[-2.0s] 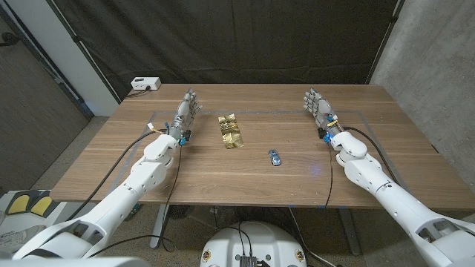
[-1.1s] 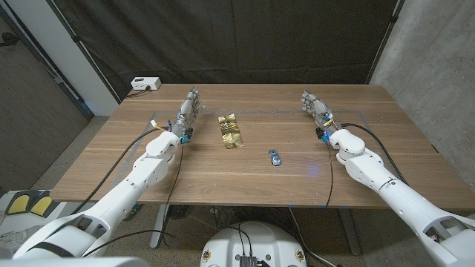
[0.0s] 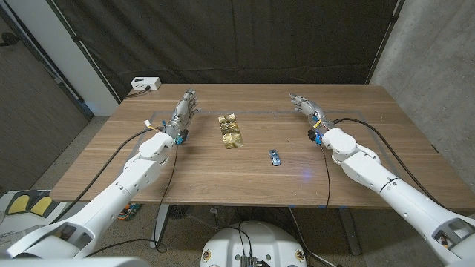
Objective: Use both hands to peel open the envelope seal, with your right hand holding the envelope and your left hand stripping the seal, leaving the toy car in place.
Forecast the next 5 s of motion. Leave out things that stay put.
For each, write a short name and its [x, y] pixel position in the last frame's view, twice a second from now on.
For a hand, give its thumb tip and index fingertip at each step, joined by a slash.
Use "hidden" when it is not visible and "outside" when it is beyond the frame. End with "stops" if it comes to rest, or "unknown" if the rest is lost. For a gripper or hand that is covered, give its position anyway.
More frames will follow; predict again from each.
left robot hand: [188, 95]/[191, 88] [186, 96]/[189, 89] [185, 97]/[189, 91] [182, 100]/[186, 94] [180, 103]/[187, 98] [179, 106]/[187, 102] [178, 108]/[186, 104] [179, 107]/[187, 103] [181, 106]/[189, 102] stops
right robot hand: [298, 99]/[290, 94] [293, 99]/[286, 94] [287, 100]/[280, 96] [280, 101]/[273, 96] [263, 99]/[266, 95] [253, 103]/[257, 96] [246, 106]/[251, 97] [245, 112]/[250, 101] [246, 119]/[252, 108] [247, 126]/[254, 115] [247, 132]/[255, 121]

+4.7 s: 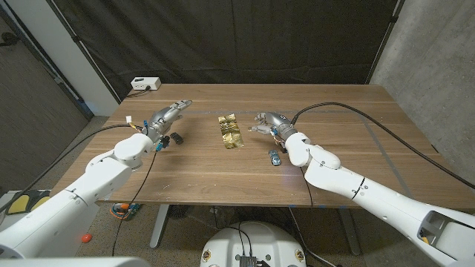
gold foil envelope: [231, 131] [231, 131] [231, 131] [231, 131] [231, 131] [231, 131] [231, 131] [231, 131] [223, 133] [223, 129] [222, 126]
left robot hand: [183, 105]/[191, 101] [181, 104]/[188, 99] [178, 103]/[185, 98] [172, 102]/[178, 96] [170, 102]/[175, 96] [168, 102]/[173, 96] [168, 102]/[172, 96] [166, 100]/[171, 94] [165, 99]/[170, 93] [167, 100]/[172, 95] [169, 101]/[174, 96]
right robot hand: [248, 129]/[255, 118] [247, 134]/[255, 122] [246, 139]/[255, 127] [237, 144]/[250, 131] [235, 145]/[243, 135] [233, 143]/[241, 135] [235, 144]/[242, 136] [237, 146]/[243, 136] [237, 144]/[241, 138] [238, 141]/[241, 136] [238, 137]/[242, 134]

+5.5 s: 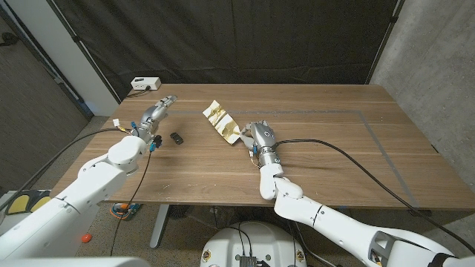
gold foil envelope: [222, 122] [223, 112] [225, 102] [224, 93] [218, 86] [214, 83] [211, 82] [213, 84] stops
left robot hand: [171, 102]/[176, 97] [181, 100]/[180, 91] [191, 98]/[184, 85] [199, 95]/[189, 82] [203, 93]/[195, 82] [207, 94]/[201, 82] [212, 96]/[206, 85] [211, 96]/[208, 86] [210, 96]/[209, 87] [209, 93]/[208, 81] [210, 90]/[207, 85]
right robot hand: [239, 134]/[242, 131] [240, 125]/[243, 122] [241, 117]/[244, 114] [240, 109]/[243, 106] [237, 103]/[239, 100] [233, 101]/[235, 98] [231, 100]/[232, 97] [228, 98]/[230, 95] [226, 96]/[228, 93] stops

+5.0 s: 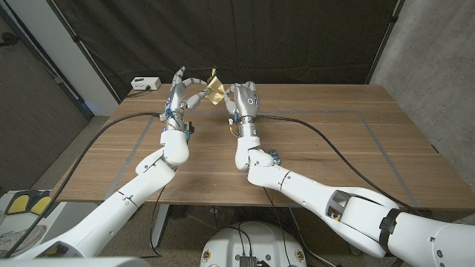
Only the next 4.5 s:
gold foil envelope: [215, 88] [214, 86] [213, 85] [213, 84] [214, 83] [216, 83] [218, 82] [220, 84] [224, 85] [226, 86]
small white seal strip: hidden hidden hidden [207, 89] [204, 91] [203, 94] [204, 96] [200, 88] [189, 79] [182, 74]
left robot hand: [210, 90]/[207, 85] [209, 91]/[206, 85] [208, 92]/[205, 86] [207, 92]/[204, 87] [204, 93]/[202, 90] [202, 95]/[201, 92] [203, 97]/[202, 95] [198, 99]/[200, 88] [197, 100]/[189, 78] [196, 101]/[182, 72]
right robot hand: [225, 95]/[226, 92] [224, 94]/[226, 91] [224, 92]/[226, 89] [224, 91]/[226, 88] [225, 91]/[227, 88] [227, 91]/[229, 88] [229, 91]/[231, 88] [230, 92]/[232, 89] [233, 94]/[235, 91] [235, 95]/[237, 92]

